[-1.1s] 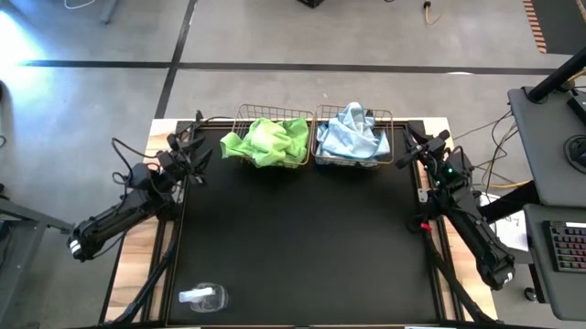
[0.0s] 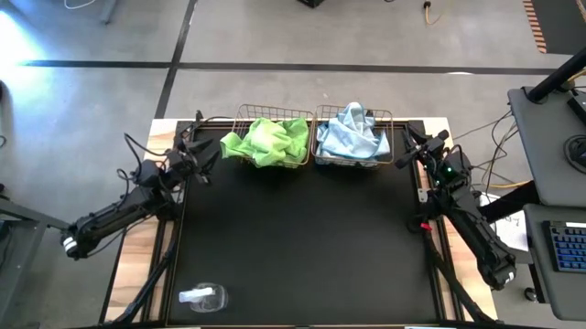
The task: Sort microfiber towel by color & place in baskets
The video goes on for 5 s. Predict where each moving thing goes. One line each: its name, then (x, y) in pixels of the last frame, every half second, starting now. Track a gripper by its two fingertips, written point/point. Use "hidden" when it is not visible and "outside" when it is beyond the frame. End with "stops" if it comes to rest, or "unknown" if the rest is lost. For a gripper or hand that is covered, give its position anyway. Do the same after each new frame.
robot's left gripper: (215, 140)/(220, 150) (218, 141)/(224, 151) (222, 143)/(227, 153) (224, 144)/(230, 154) (226, 145)/(232, 155) (228, 147)/(233, 156) (229, 147)/(234, 157) (230, 148)/(235, 158) stops

